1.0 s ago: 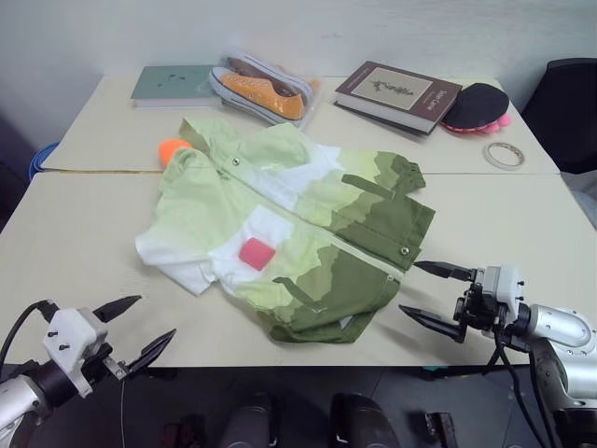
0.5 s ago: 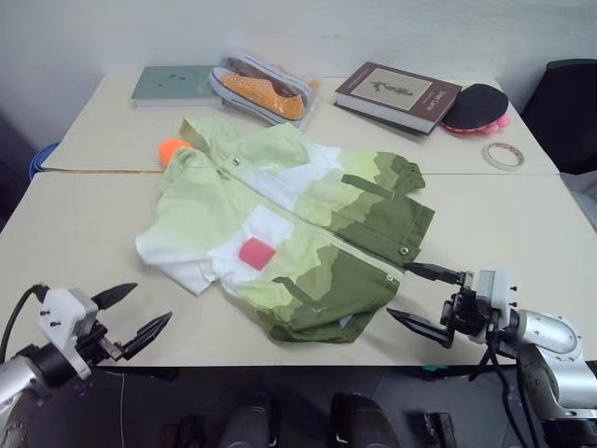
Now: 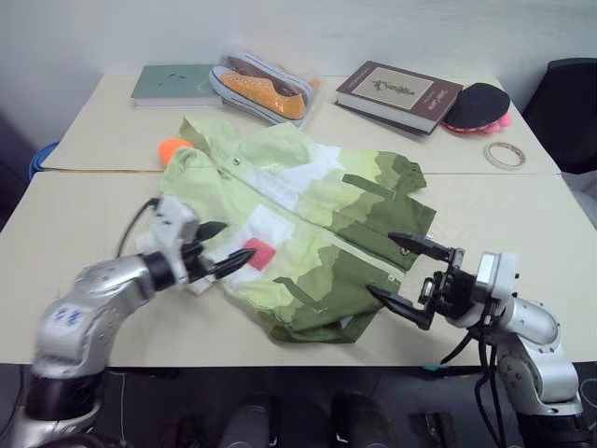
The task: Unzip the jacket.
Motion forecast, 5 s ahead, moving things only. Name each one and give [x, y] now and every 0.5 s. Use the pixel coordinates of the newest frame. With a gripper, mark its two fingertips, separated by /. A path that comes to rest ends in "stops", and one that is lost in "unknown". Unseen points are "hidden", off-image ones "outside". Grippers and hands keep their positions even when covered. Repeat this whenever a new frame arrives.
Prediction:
green and white jacket: [291, 229] [291, 229] [291, 229] [291, 229] [291, 229] [291, 229] [295, 231] [353, 244] [354, 250] stops
pink sponge piece: [257, 254] [264, 255] [95, 203] [38, 273] hidden [31, 280] [43, 281] stops
orange plush carrot: [178, 153] [178, 153] [178, 153] [178, 153] [178, 153] [178, 153] [182, 159] [204, 245] [216, 263] [217, 263] [246, 261]
left gripper: [228, 225]/[257, 250] [255, 240]/[281, 265] [75, 207]/[116, 204] [11, 267]/[64, 259] [112, 230]/[140, 268] [182, 235]/[190, 278] [200, 264]/[200, 271] [312, 315]/[325, 328] [282, 323]/[284, 355] [224, 259]/[240, 292] [233, 242]/[249, 275]
right gripper: [387, 234]/[366, 286] [386, 241]/[366, 290] [342, 246]/[330, 304] [337, 259]/[326, 314] [379, 247]/[363, 292] [419, 207]/[391, 228] [410, 230]/[403, 235] [483, 187]/[479, 206] [495, 198]/[468, 218] [425, 217]/[404, 260] [404, 217]/[384, 265]

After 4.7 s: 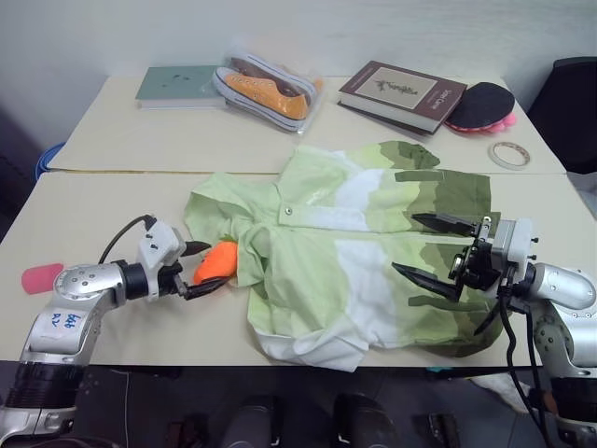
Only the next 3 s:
orange plush carrot: [217, 263] [266, 259] [314, 255] [372, 261] [426, 260] [480, 259] [547, 260]
left gripper: [212, 245]/[230, 277] [248, 240]/[261, 274] [284, 234]/[292, 271] [294, 227]/[297, 265] [289, 224]/[296, 258] [284, 221]/[294, 250] [280, 221]/[291, 248]
right gripper: [410, 216]/[391, 264] [400, 218]/[380, 265] [389, 221]/[369, 266] [374, 221]/[356, 264] [427, 234]/[413, 266] [480, 247]/[470, 268] [546, 256]/[538, 273]

